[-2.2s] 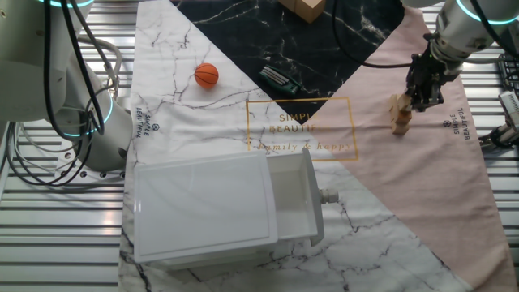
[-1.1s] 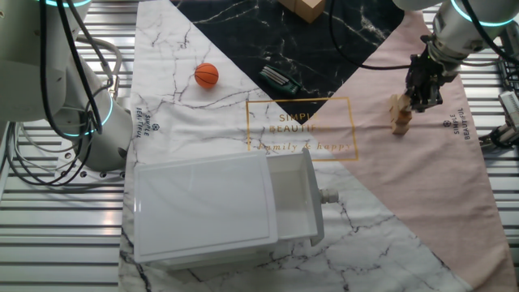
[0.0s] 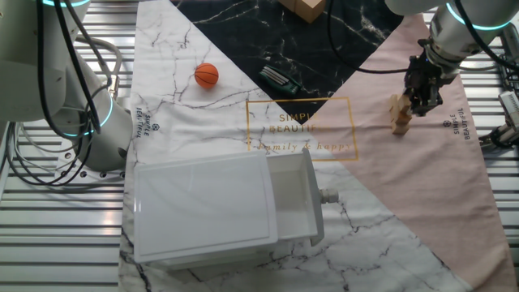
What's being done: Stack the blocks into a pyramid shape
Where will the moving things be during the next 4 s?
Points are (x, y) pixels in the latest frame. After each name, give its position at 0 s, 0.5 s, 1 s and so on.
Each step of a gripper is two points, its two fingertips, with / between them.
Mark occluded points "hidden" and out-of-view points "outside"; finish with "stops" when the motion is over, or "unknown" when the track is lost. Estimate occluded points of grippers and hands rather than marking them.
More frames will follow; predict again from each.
gripper: (406, 98)/(410, 113) (406, 93)/(412, 114) (406, 89)/(412, 111) (393, 76)/(398, 99) (348, 80)/(351, 96) (327, 95)/(328, 97) stops

